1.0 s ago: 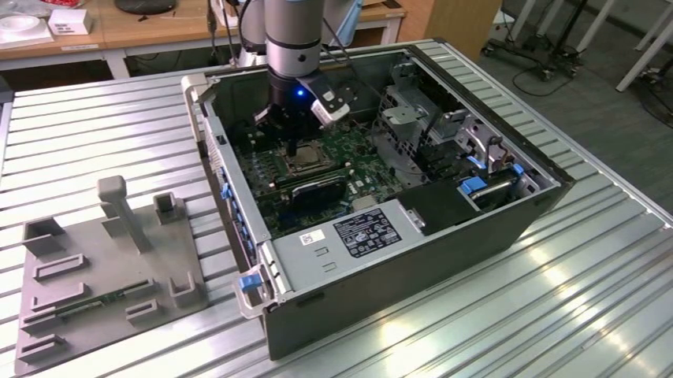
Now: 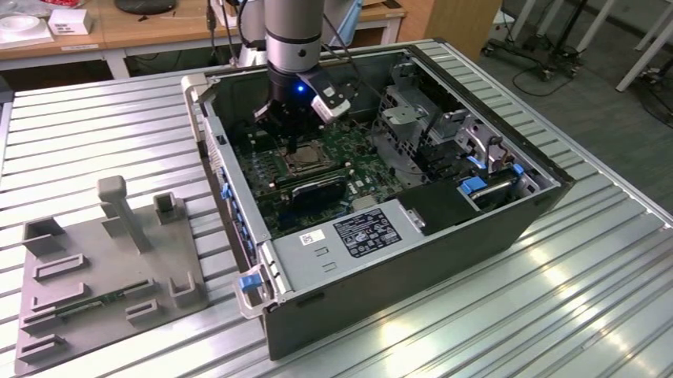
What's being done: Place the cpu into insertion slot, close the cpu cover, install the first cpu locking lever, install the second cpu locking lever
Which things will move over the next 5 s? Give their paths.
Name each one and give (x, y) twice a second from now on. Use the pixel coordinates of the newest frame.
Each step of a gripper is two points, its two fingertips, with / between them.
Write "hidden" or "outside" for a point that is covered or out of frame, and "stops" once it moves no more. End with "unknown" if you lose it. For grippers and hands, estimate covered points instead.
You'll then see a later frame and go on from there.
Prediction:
gripper: (293, 152)/(293, 152) (294, 152)/(293, 152) (298, 151)/(298, 151) (304, 149)/(304, 149) (305, 149)/(305, 149) stops

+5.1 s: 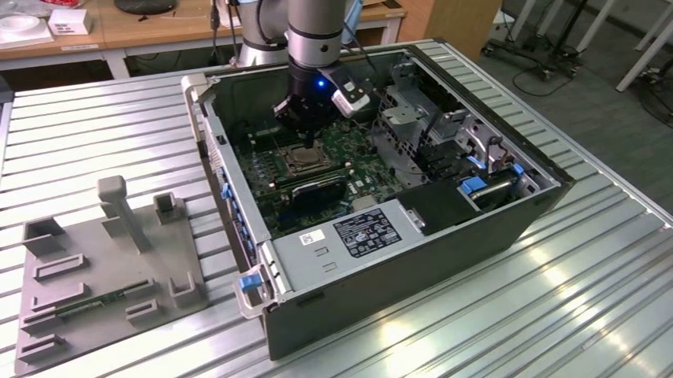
gripper: (310, 147)/(309, 147) (307, 148)/(307, 148) (299, 150)/(299, 150) (291, 152)/(291, 152) (285, 154)/(284, 154) (282, 154)/(282, 154) (282, 154)/(282, 154) stops

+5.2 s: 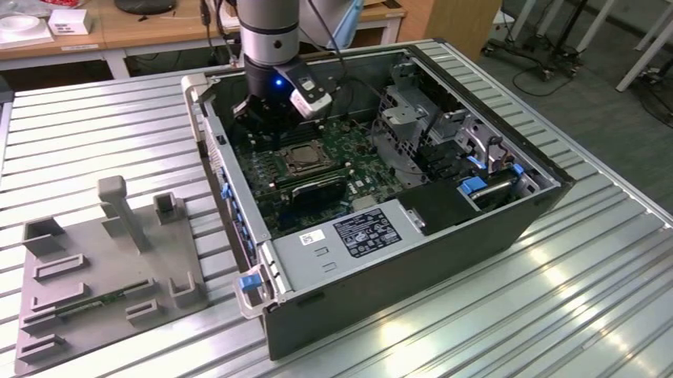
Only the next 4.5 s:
gripper: (278, 150)/(277, 150) (273, 151)/(273, 151) (273, 151)/(272, 151) (270, 152)/(270, 152) (267, 153)/(266, 153) (265, 153)/(265, 153) (264, 151)/(264, 152) (264, 149)/(263, 149) stops

